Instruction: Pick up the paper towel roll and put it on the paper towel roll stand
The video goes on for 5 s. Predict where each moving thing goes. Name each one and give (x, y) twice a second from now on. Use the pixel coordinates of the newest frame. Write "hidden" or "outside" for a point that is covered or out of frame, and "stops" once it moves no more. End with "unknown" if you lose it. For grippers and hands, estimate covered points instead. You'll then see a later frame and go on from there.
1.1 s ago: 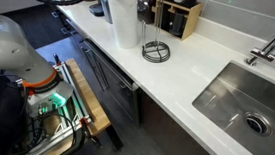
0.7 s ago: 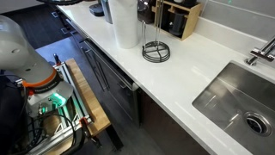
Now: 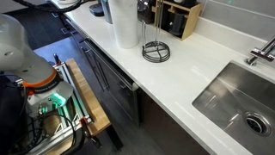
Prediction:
white paper towel roll: (125, 22) (125, 22) (125, 22) (126, 22) (126, 22) (126, 22) (128, 14) (129, 6) (134, 3) hidden hidden

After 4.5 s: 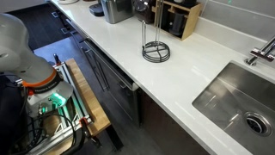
white paper towel roll: hidden hidden hidden hidden hidden hidden (150, 2) (149, 4) (152, 5) (156, 18) (158, 27)

